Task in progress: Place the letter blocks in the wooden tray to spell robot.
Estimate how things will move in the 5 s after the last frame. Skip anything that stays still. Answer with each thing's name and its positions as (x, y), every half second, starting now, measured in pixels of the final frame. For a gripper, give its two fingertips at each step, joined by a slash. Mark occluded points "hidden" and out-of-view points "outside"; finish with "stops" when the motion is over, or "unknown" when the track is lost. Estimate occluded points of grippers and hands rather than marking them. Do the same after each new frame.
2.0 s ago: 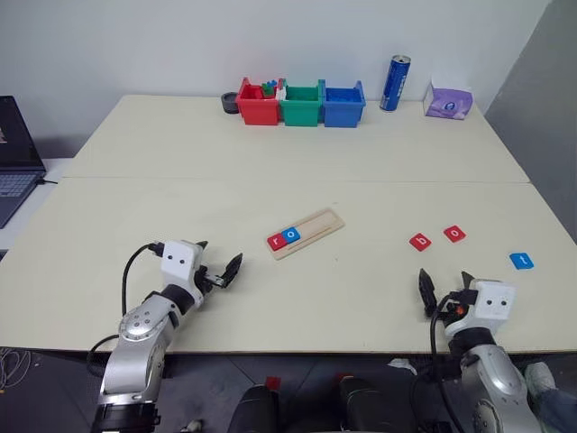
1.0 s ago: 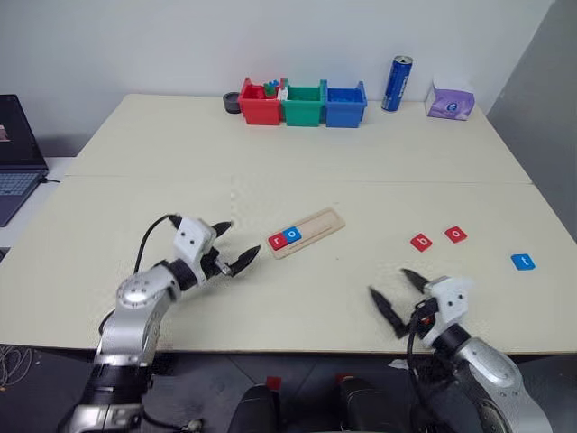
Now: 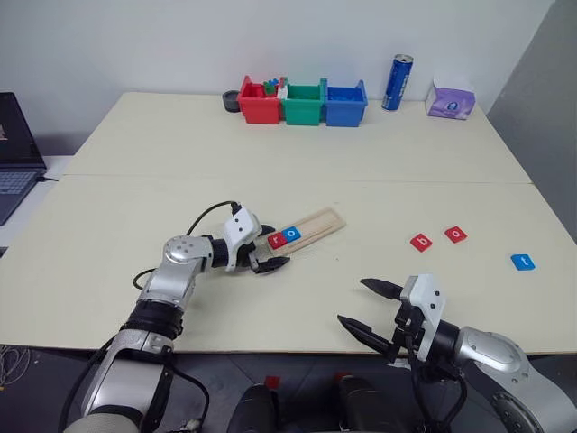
wooden tray: (306, 233) (306, 233) (308, 234) (326, 269) (352, 286) stops
red letter r block: (277, 240) (276, 240) (279, 241) (291, 268) (316, 280) stops
blue letter o block: (291, 234) (291, 235) (294, 235) (308, 267) (334, 281) stops
red letter b block: (421, 242) (421, 242) (421, 242) (425, 244) (426, 244) (424, 244) (422, 243) (422, 243) (422, 243) (426, 248) (432, 291)
left gripper: (276, 229)/(290, 259) (277, 226)/(291, 255) (281, 228)/(293, 254) (299, 255)/(301, 287) (325, 266)/(325, 300) (330, 269)/(330, 309) (305, 257)/(305, 295) (278, 250)/(287, 288) (278, 261)/(287, 301) (274, 264)/(282, 306) (283, 258)/(291, 300)
right gripper: (337, 315)/(360, 281) (335, 317)/(358, 281) (331, 315)/(353, 279) (375, 317)/(400, 283) (398, 323)/(426, 291) (398, 325)/(425, 291) (400, 312)/(426, 280) (406, 252)/(437, 238) (404, 248)/(431, 237) (417, 252)/(431, 245) (425, 297)/(440, 294)

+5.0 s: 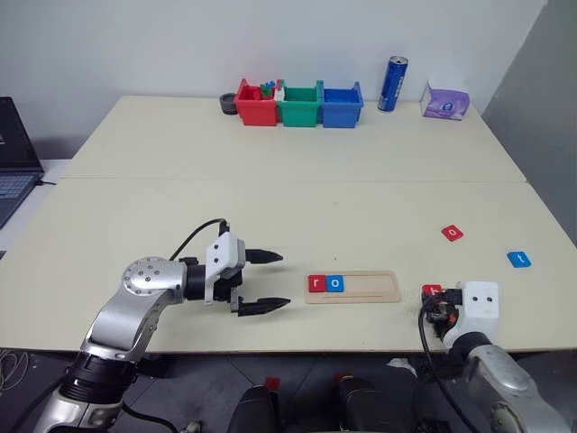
red letter b block: (432, 291) (435, 292) (435, 292) (435, 292) (435, 290) (425, 288) (425, 287) (417, 285) (389, 282) (361, 278) (360, 282)
left gripper: (283, 258)/(291, 300) (284, 256)/(291, 299) (291, 260)/(298, 302) (293, 262)/(301, 305) (288, 263)/(297, 306) (287, 263)/(295, 306) (283, 266)/(291, 308) (278, 267)/(286, 308) stops
right gripper: (425, 297)/(440, 294) (422, 275)/(453, 277) (421, 303)/(441, 272) (424, 305)/(432, 279) (422, 295)/(426, 280) (411, 293)/(420, 268) (416, 294)/(425, 275) (412, 293)/(419, 278) (384, 290)/(389, 273) (356, 287)/(359, 269) (356, 291)/(358, 272)

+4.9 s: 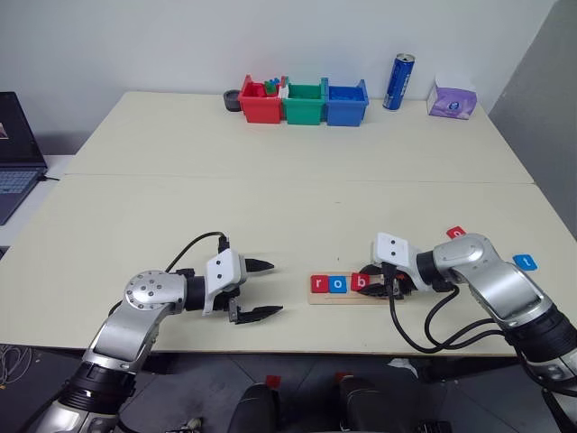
red letter o block: (455, 234) (455, 234) (455, 234) (455, 234) (455, 234) (455, 234) (455, 234) (455, 234) (452, 245) (447, 259) (437, 277)
left gripper: (275, 266)/(283, 308) (276, 266)/(286, 307) (277, 266)/(287, 307) (275, 267)/(283, 307) (274, 267)/(283, 308) (275, 268)/(284, 309) (276, 268)/(285, 309) (278, 270)/(287, 310) (282, 269)/(290, 309) (285, 268)/(294, 308) (289, 266)/(297, 307)
right gripper: (356, 290)/(359, 272) (355, 291)/(357, 272) (353, 292)/(357, 253) (369, 282)/(371, 269) (368, 282)/(370, 276) (362, 283)/(364, 280) (360, 284)/(362, 280) (414, 246)/(440, 230) (430, 247)/(457, 233) (433, 261)/(452, 253) (429, 280)/(445, 273)

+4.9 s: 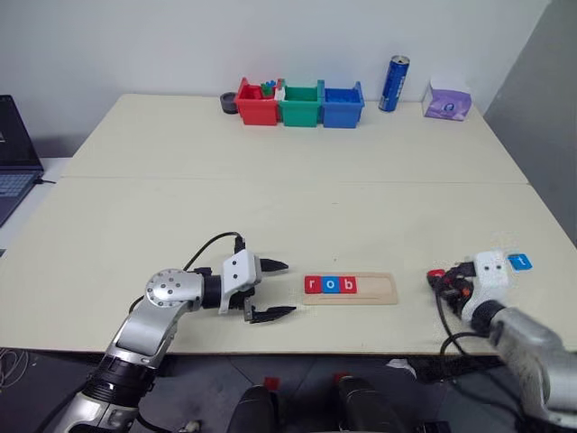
red letter o block: (437, 277) (436, 279) (435, 281) (434, 283) (421, 283) (409, 282) (389, 284) (377, 284) (368, 284) stops
right gripper: (428, 279)/(444, 273) (430, 287)/(448, 273) (433, 295)/(451, 273) (435, 300)/(452, 269) (421, 297)/(431, 271) (408, 293)/(410, 273) (388, 296)/(389, 272) (376, 297)/(376, 269) (368, 298)/(366, 264) (377, 291)/(388, 255) (390, 274)/(417, 247)

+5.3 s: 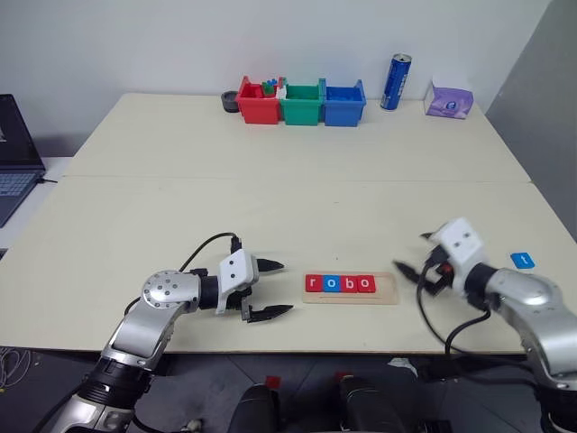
blue letter t block: (522, 260) (518, 258) (522, 260) (522, 260) (522, 260) (522, 260) (525, 262) (525, 260) (514, 263) (459, 280) (432, 282)
right gripper: (393, 262)/(420, 235) (403, 278)/(434, 256) (382, 277)/(392, 262) (384, 281)/(386, 278) (375, 283)/(377, 279) (389, 271)/(398, 266) (484, 237)/(523, 236) (498, 248)/(527, 246) (498, 260)/(519, 258) (443, 276)/(465, 275) (417, 256)/(446, 255)

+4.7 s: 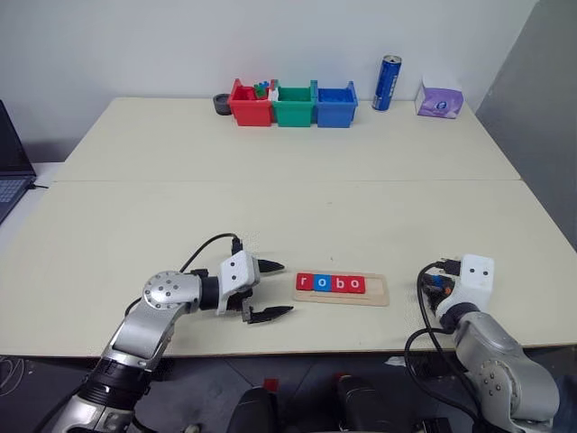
wooden tray: (341, 288) (342, 288) (342, 288) (344, 288) (345, 289) (345, 289) (346, 290) (348, 292) stops
red letter r block: (305, 281) (306, 281) (306, 281) (308, 281) (309, 281) (309, 281) (310, 284) (312, 290) (316, 298) stops
blue letter o block: (322, 282) (324, 282) (324, 282) (326, 282) (327, 282) (327, 282) (328, 284) (330, 288) (333, 294) stops
blue letter t block: (435, 282) (431, 282) (431, 282) (431, 284) (414, 288) (392, 288) (384, 285) stops
left gripper: (285, 267)/(294, 308) (285, 265)/(294, 306) (286, 266)/(295, 306) (286, 265)/(296, 305) (287, 264)/(296, 305) (286, 264)/(296, 305) (286, 264)/(296, 305) (286, 264)/(296, 305) (284, 264)/(295, 304) (276, 261)/(286, 299) (267, 262)/(278, 300)
right gripper: (421, 280)/(442, 278) (415, 240)/(448, 240) (419, 282)/(440, 259) (423, 296)/(432, 272) (408, 297)/(411, 278) (388, 298)/(390, 279) (379, 298)/(381, 275) (377, 305)/(378, 273) (370, 314)/(373, 274) (351, 335)/(356, 289) (333, 358)/(335, 309)

